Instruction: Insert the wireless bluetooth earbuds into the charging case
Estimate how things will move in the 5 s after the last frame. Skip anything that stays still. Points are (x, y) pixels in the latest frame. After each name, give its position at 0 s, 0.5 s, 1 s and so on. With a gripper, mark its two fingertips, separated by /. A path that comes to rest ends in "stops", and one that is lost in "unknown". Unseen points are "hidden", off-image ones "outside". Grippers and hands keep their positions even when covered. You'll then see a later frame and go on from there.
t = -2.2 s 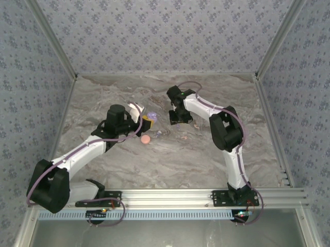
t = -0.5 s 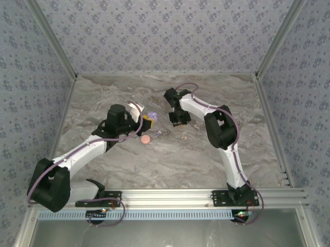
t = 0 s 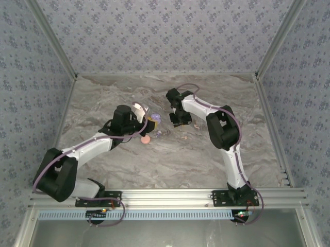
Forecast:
purple charging case: (155, 119) (155, 119) (157, 121) (161, 120) (167, 116) (171, 114) stops
robot's left gripper: (154, 121)/(156, 122) (154, 122)/(156, 123) (157, 123)/(158, 124) (160, 123)/(162, 123) (166, 119)/(168, 120) (170, 117)/(171, 118) stops
robot's right gripper: (178, 126)/(181, 125) (179, 125)/(182, 125) (180, 121)/(183, 121) (178, 112)/(181, 112) (173, 108)/(176, 107) (170, 105)/(173, 104) (170, 106)/(173, 105) stops

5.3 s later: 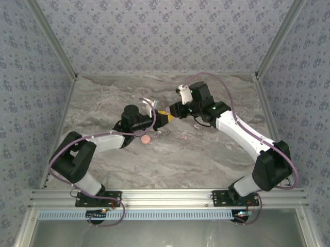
purple charging case: (170, 113) (170, 114) (169, 114) (167, 114) (159, 113) (150, 115) (144, 119) stops
purple earbud: hidden hidden hidden hidden (160, 113) (151, 115) (146, 119) stops
robot's left gripper: (170, 115)/(171, 115) (171, 116)/(172, 118) (170, 117)/(171, 118) (167, 116)/(169, 117) (157, 116)/(159, 117) (147, 119)/(149, 120) (143, 122)/(145, 124) stops
robot's right gripper: (170, 109)/(173, 108) (170, 112)/(174, 110) (170, 113)/(176, 111) (173, 110)/(181, 107) (177, 113)/(185, 111) (170, 127)/(177, 127) (157, 131)/(163, 132) (156, 133)/(161, 134) (156, 134)/(159, 135) (164, 132)/(165, 132) (180, 129)/(182, 129)

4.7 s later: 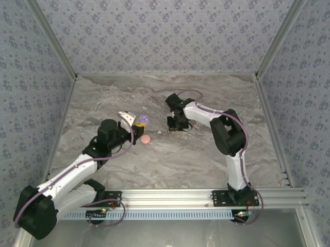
purple charging case: (143, 120) (144, 120) (145, 120) (145, 120) (145, 120) (145, 120) (145, 120) (150, 122) (159, 125) stops
purple earbud: (145, 120) (146, 120) (146, 120) (146, 120) (146, 120) (146, 120) (147, 120) (152, 122) (161, 125) stops
robot's left gripper: (142, 123)/(144, 125) (143, 123)/(145, 125) (143, 124)/(146, 125) (143, 124)/(146, 125) (143, 124)/(146, 125) (143, 124)/(146, 125) (143, 124)/(146, 125) (150, 125)/(152, 126) (158, 128)/(159, 129) stops
robot's right gripper: (173, 130)/(174, 130) (180, 130)/(183, 129) (179, 130)/(184, 129) (176, 131)/(181, 129) (177, 130)/(182, 129) (177, 130)/(181, 129) (178, 130)/(181, 129) (178, 130)/(181, 129) (176, 130)/(179, 129) (175, 125)/(178, 124) (173, 119)/(176, 118)

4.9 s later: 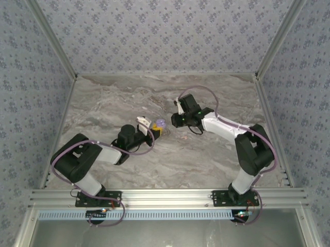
robot's right gripper: (174, 120)/(176, 120) (168, 114)/(170, 114) (160, 117)/(163, 116) (158, 118)/(161, 117) (157, 119)/(160, 118) (157, 119)/(160, 118) (157, 118)/(159, 117) (157, 118)/(160, 117) (156, 119)/(160, 117) (165, 114)/(170, 112) (180, 115)/(183, 114)

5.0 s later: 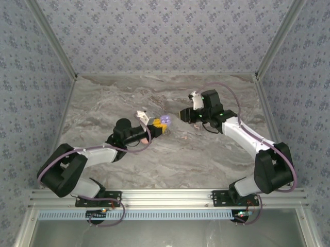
purple charging case: (166, 121) (167, 122) (168, 122) (169, 122) (167, 122) (161, 112) (157, 104) hidden hidden hidden (157, 104)
robot's left gripper: (164, 123)/(165, 125) (166, 124)/(167, 127) (167, 125)/(168, 127) (167, 124)/(168, 126) (165, 123)/(166, 125) (158, 112)/(160, 113) (152, 107)/(154, 107) (152, 108)/(154, 108) (155, 106)/(157, 106) (148, 106)/(158, 104) (135, 113)/(146, 113)
robot's right gripper: (180, 115)/(183, 114) (175, 120)/(177, 120) (172, 120)/(173, 120) (171, 119)/(172, 119) (173, 118)/(174, 118) (182, 117)/(184, 116) (184, 119)/(187, 119) (185, 121)/(188, 120) (186, 123)/(189, 122) (187, 124)/(190, 123) (188, 124)/(192, 124)

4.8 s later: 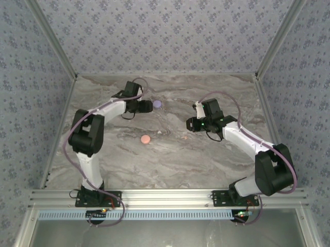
pink charging case: (145, 139) hidden hidden (145, 139) (148, 137) (161, 129) (168, 124) stops
robot's left gripper: (140, 109)/(150, 108) (136, 125)/(149, 126) (139, 136)/(152, 140) (141, 138)/(153, 141) (143, 138)/(151, 140) (159, 127)/(167, 128) (165, 122)/(174, 123) (163, 120)/(175, 122) (154, 115)/(160, 115) (159, 117)/(163, 117) (162, 119)/(165, 119)
robot's right gripper: (187, 124)/(191, 124) (189, 125)/(193, 125) (190, 125)/(194, 125) (191, 126)/(195, 126) (191, 126)/(195, 126) (192, 128)/(196, 127) (193, 129)/(197, 128) (191, 130)/(195, 130) (177, 126)/(180, 126) (173, 126)/(174, 126) (173, 126)/(175, 126)

